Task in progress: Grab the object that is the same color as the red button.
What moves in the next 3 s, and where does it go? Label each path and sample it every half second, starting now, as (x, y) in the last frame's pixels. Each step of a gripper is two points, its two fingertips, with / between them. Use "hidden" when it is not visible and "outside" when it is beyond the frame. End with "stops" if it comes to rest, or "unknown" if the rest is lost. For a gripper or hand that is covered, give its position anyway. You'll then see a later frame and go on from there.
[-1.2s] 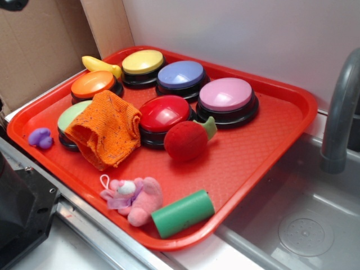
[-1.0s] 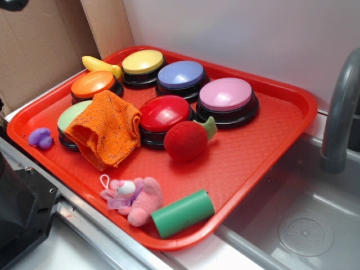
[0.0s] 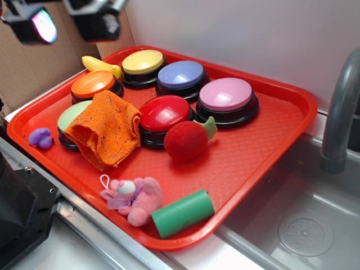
red plush fruit with green leaf: (189, 140) (189, 140) (189, 140) (189, 140) (190, 140) (187, 137) (165, 104)
robot's right gripper: (57, 45)/(108, 40) (123, 95)/(176, 85) (159, 127)/(211, 121) (170, 147)/(220, 145) (174, 150)/(222, 149) (181, 150)/(216, 149) (164, 112)/(196, 117)

